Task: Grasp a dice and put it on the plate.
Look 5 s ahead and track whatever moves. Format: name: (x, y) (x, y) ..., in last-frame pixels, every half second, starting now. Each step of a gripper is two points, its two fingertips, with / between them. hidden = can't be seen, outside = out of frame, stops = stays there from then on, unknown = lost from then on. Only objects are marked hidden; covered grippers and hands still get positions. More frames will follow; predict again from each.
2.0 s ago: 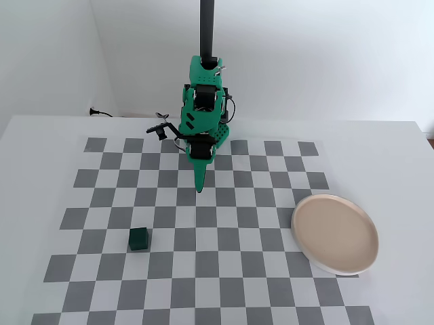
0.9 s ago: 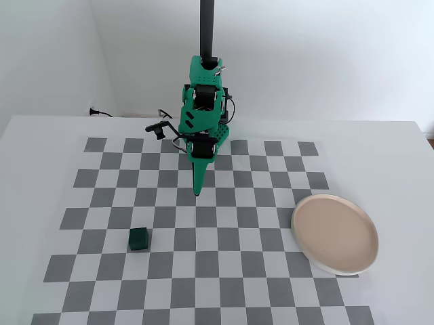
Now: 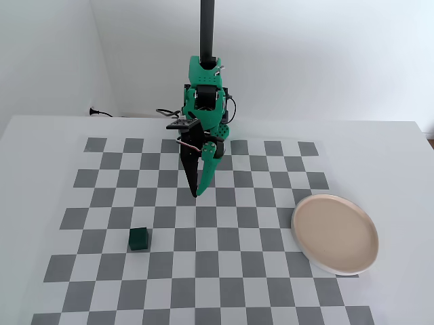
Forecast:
dark green cube: (138, 239) (138, 239) (138, 239) (138, 239) (138, 239) (138, 239) (138, 239) (138, 239) (142, 240) (146, 241) (147, 241)
gripper: (195, 197)/(195, 197) (209, 199)/(211, 199) (211, 200)/(228, 199) (207, 207)/(223, 207) (180, 218)/(201, 221) (141, 221)/(164, 230) (117, 227)/(138, 239) (126, 235)/(147, 247) (127, 237)/(148, 248) (135, 241)/(156, 250) (137, 242)/(157, 251)

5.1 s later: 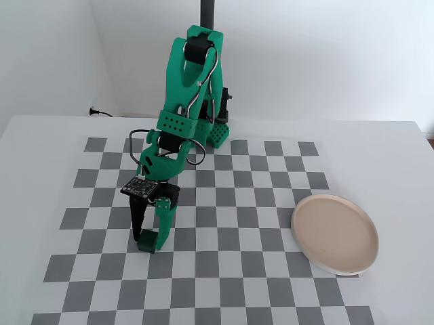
dark green cube: (147, 241) (145, 242) (163, 240) (216, 237) (271, 222) (306, 213) (329, 210) (334, 218) (335, 229) (338, 234) (340, 236)
gripper: (137, 243)/(155, 251) (137, 244)/(149, 250) (154, 244)/(167, 248) (207, 245)/(222, 245) (266, 230)/(280, 225) (308, 220)/(319, 212) (330, 216)/(338, 208) (344, 230)/(351, 221) (338, 238)/(347, 229) (335, 240)/(346, 231) (332, 240)/(342, 230)

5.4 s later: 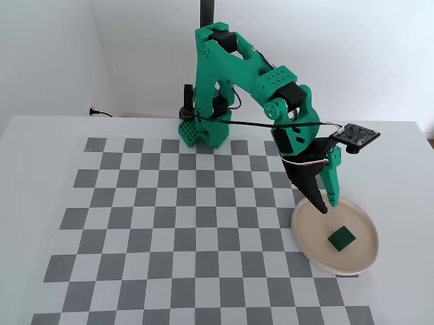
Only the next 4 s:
gripper: (327, 213)/(334, 208) (280, 194)/(280, 194) (246, 191)/(246, 191) (230, 190)/(230, 190) (224, 192)/(225, 192) (214, 194)/(215, 194) (196, 197)/(196, 197) stops

